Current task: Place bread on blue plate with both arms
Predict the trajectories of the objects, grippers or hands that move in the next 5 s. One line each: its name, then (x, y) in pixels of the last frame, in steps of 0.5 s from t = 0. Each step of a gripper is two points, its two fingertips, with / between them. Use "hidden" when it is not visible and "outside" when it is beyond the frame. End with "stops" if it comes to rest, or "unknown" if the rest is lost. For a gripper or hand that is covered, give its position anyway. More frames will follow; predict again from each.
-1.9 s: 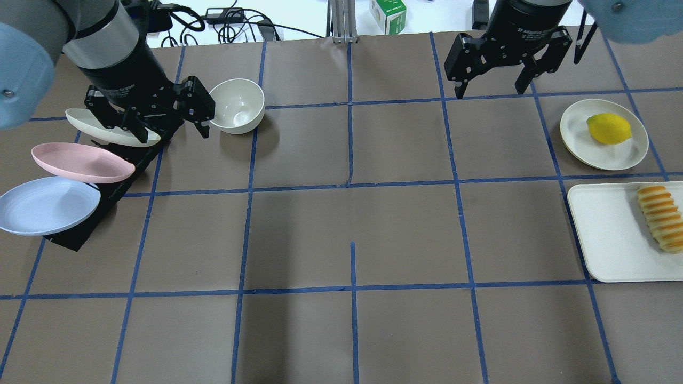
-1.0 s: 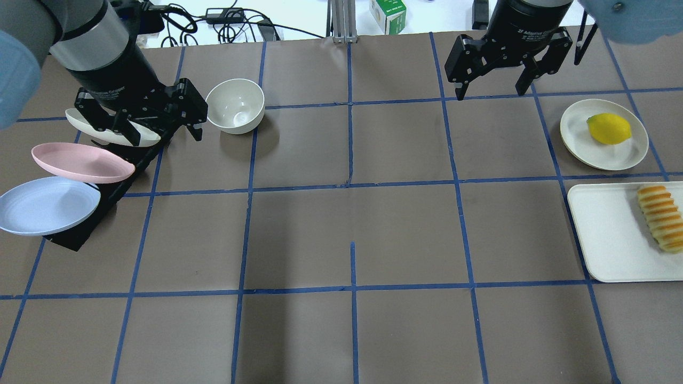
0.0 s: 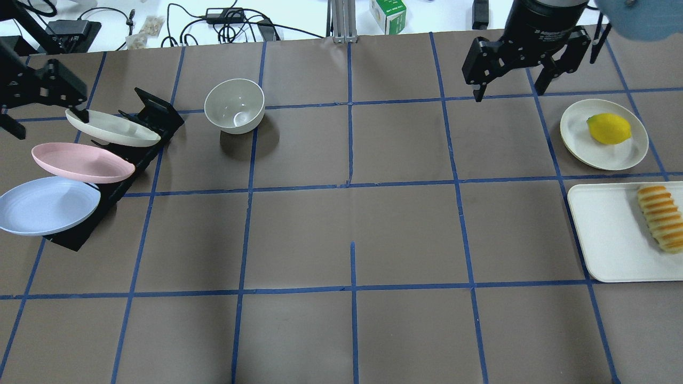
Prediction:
blue plate: (48, 206) (48, 206) (48, 206) (48, 206) (48, 206) (48, 206) (48, 206) (46, 208) (44, 210) (36, 207) (8, 203)
robot's left gripper: (19, 137)/(78, 122) outside outside outside outside outside/(3, 201) outside/(12, 206) outside/(11, 215) outside/(0, 217) outside outside
robot's right gripper: (480, 99)/(537, 93) (541, 131)/(598, 125) (620, 173)/(669, 170) (662, 210)/outside (664, 223)/outside (655, 222)/outside (652, 218)/outside (651, 217)/(676, 211) (650, 216)/(671, 211) (652, 214)/(666, 210) (657, 210)/(661, 209)

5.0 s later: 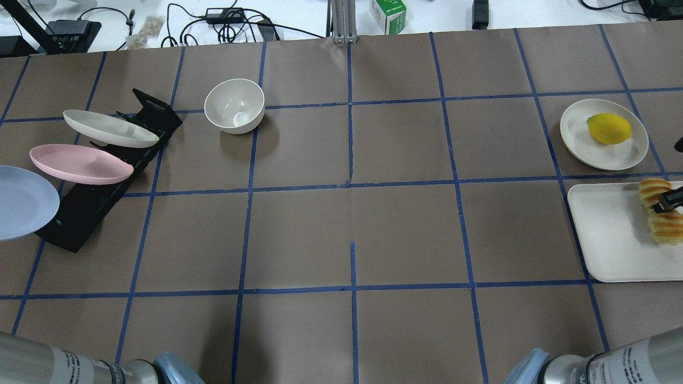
blue plate: (9, 203) (10, 207) (69, 149) (148, 125) (252, 126) (326, 151) (338, 168) (351, 185) stops
ridged bread loaf: (662, 211) (663, 204) (664, 199) (662, 194) (661, 191) (646, 187) (603, 178) (560, 169) (496, 165) (427, 163) (399, 170)
robot's left gripper: outside outside (22, 145)/(22, 145) (162, 118)/(162, 118) (251, 137)/(251, 137) (295, 155)/(295, 155) (313, 180)/(313, 180) (314, 188)/(321, 185) (283, 154)/(315, 139) (214, 114)/(251, 100) (133, 120)/(180, 109)
robot's right gripper: (657, 210)/(662, 209) (657, 203)/(661, 202) (660, 197)/(664, 196) (658, 190)/(662, 190) (656, 190)/(660, 189) (650, 188)/(655, 187) (618, 180)/(622, 179) (562, 168)/(566, 168) (496, 166)/(501, 166) (425, 154)/(430, 154) (373, 164)/(377, 164)

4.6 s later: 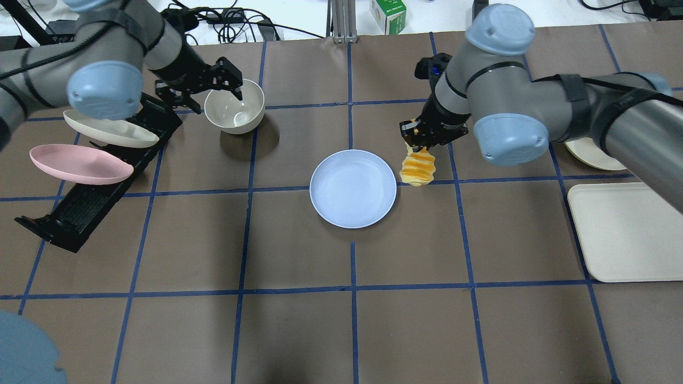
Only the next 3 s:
ridged bread loaf: (417, 162) (396, 171) (374, 180) (365, 185) stops
robot's left gripper: (199, 113)/(237, 100) (126, 121)/(175, 111) (122, 134)/(176, 124) (150, 148)/(206, 145) (148, 154)/(205, 152) (130, 149)/(186, 148) (135, 153)/(191, 150)
robot's right gripper: (415, 153)/(419, 153) (371, 165)/(375, 164) (365, 172)/(373, 172) (349, 174)/(375, 176) (363, 144)/(402, 145) (426, 105)/(476, 101) (456, 111)/(512, 102)

